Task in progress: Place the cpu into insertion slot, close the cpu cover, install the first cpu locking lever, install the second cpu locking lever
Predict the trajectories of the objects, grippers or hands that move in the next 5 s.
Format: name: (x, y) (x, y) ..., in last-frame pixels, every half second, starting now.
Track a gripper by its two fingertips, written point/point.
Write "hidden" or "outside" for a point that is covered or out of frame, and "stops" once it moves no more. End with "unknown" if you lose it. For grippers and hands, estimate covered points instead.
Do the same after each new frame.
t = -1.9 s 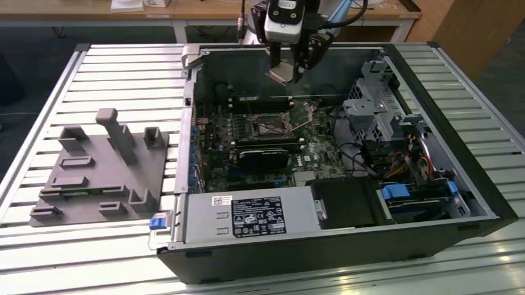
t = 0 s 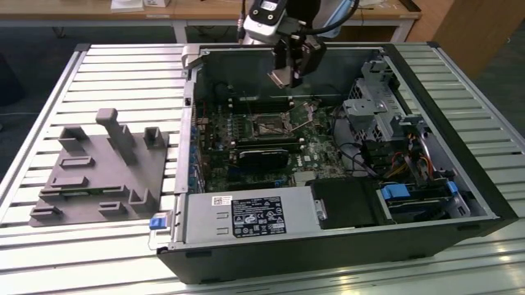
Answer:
square silver CPU: (282, 77) (282, 78) (282, 80) (282, 81) (282, 83) (282, 85) (282, 87) (282, 88) (281, 90) stops
gripper: (294, 93)/(281, 78) (293, 95)/(282, 80) (292, 97)/(283, 81) (292, 99)/(285, 82) (291, 101)/(285, 84) (291, 104)/(285, 88) (290, 105)/(285, 89) (289, 106)/(285, 90) (288, 108)/(284, 91) stops

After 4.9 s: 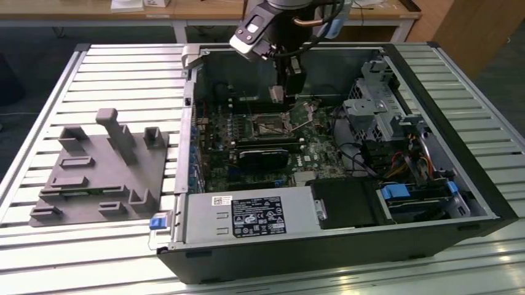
square silver CPU: (281, 93) (279, 96) (279, 98) (278, 100) (278, 102) (277, 103) (276, 105) (275, 107) (274, 109) (272, 111) (272, 113)
gripper: (287, 110)/(282, 94) (286, 112)/(281, 96) (286, 114)/(281, 99) (285, 115)/(280, 100) (284, 117)/(280, 102) (283, 120)/(279, 105) (282, 121)/(278, 106) (281, 122)/(277, 107) (278, 123)/(275, 109) (277, 125)/(273, 111) (275, 127)/(272, 113)

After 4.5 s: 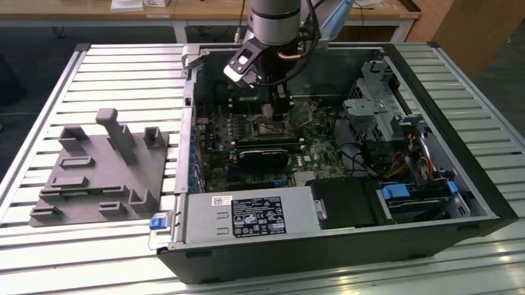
square silver CPU: (272, 111) (272, 113) (271, 115) (271, 117) (270, 119) (270, 121) stops
gripper: (277, 125)/(273, 111) (275, 127)/(272, 113) (274, 129)/(271, 115) (274, 131)/(271, 116) (274, 133)/(270, 118) (273, 134)/(270, 120) (273, 135)/(270, 121) stops

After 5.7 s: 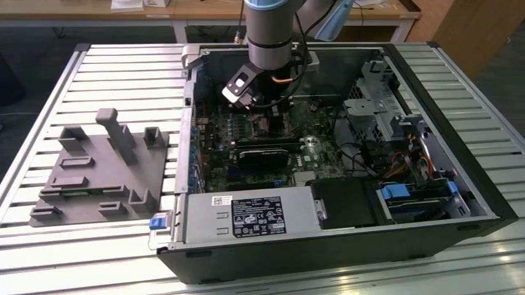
gripper: (273, 139)/(269, 123) (273, 139)/(269, 123) (273, 137)/(270, 121) (273, 133)/(270, 121) (272, 129)/(271, 124) (272, 127)/(272, 126) (272, 126)/(272, 126) (272, 126)/(272, 126) (272, 125)/(272, 125) stops

